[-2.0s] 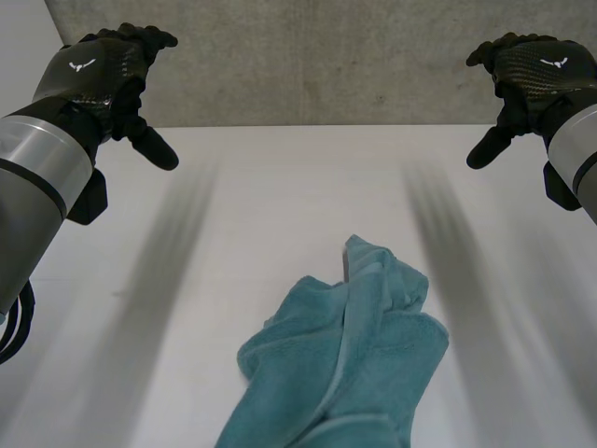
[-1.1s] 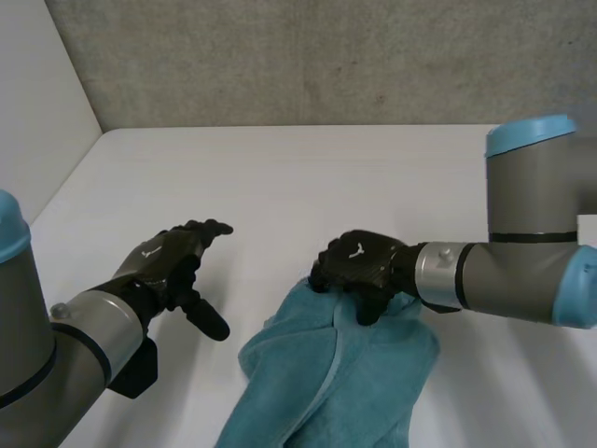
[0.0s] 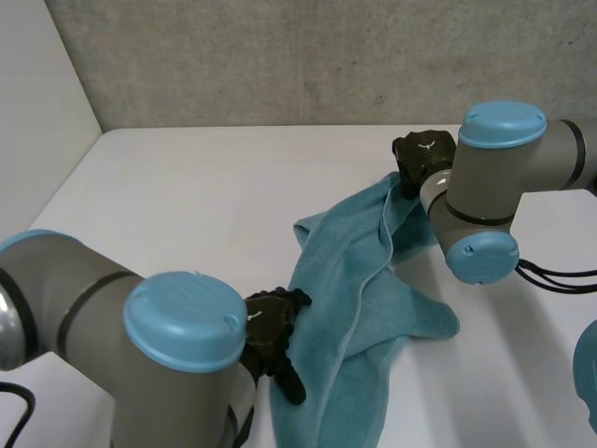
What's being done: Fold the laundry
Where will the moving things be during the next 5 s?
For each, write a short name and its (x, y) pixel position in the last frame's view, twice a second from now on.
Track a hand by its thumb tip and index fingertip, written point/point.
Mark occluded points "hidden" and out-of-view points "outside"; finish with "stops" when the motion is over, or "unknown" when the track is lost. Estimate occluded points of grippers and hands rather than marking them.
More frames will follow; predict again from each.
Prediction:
teal towel: (356, 306) (375, 293) (405, 264) (412, 253) (419, 242) (401, 222) (367, 196) (333, 170) (323, 220) (328, 222) (332, 226)
left robot hand: (298, 399)/(309, 301) (297, 388)/(300, 289) (295, 400)/(300, 306) (281, 351)/(286, 285) (268, 302)/(271, 264) (236, 259)/(238, 234) (192, 220)/(194, 198) (148, 181)/(150, 162) (146, 228)/(152, 205) (134, 217)/(139, 196) (132, 216)/(137, 195)
right robot hand: (409, 194)/(399, 170) (445, 176)/(440, 152) (492, 170)/(489, 147) (505, 147)/(502, 122) (519, 123)/(516, 98) (509, 129)/(503, 101) (485, 153)/(473, 121) (460, 178)/(443, 141) (454, 266)/(437, 225) (502, 287)/(487, 239) (501, 275)/(488, 240)

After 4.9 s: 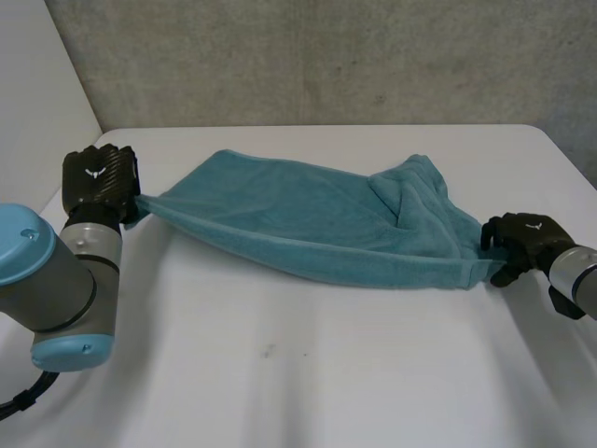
teal towel: (328, 222) (345, 243) (362, 264) (363, 264) (354, 249) (344, 235) (345, 221) (353, 207) (314, 62) (324, 209) (334, 257)
left robot hand: (132, 217)/(137, 195) (129, 215)/(137, 197) (125, 213)/(137, 198) (115, 210)/(128, 193) (101, 204)/(114, 183) (86, 199)/(99, 174) (92, 181)/(105, 156) (113, 154)/(125, 132) outside (128, 246)/(139, 216) (66, 302)/(90, 267)
right robot hand: (497, 282)/(485, 245) (517, 249)/(502, 219) (537, 216)/(518, 193) (555, 190)/(536, 168) (572, 170)/(555, 143) (588, 149)/(574, 117) (581, 140)/(564, 107) (557, 137)/(535, 105) outside (504, 249)/(482, 219) (586, 283)/(559, 254)

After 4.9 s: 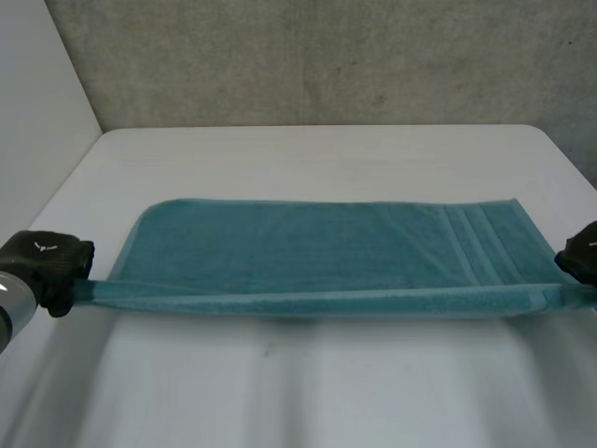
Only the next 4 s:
teal towel: (334, 259) (335, 253) (337, 248) (338, 244) (338, 244) (386, 249) (410, 253) (352, 249) (351, 251)
left robot hand: (61, 311)/(85, 279) (87, 265)/(109, 220) (114, 219)/(133, 160) (137, 194)/(153, 121) (145, 246)/(159, 161) (146, 248)/(159, 164) (146, 249)/(159, 165) (163, 248)/(177, 164) (249, 247)/(274, 166)
right robot hand: (590, 289)/(562, 264) (571, 259)/(549, 216) (553, 228)/(537, 167) (540, 216)/(527, 147) (548, 279)/(529, 241) outside outside (331, 227)/(302, 186) (416, 261)/(397, 197)

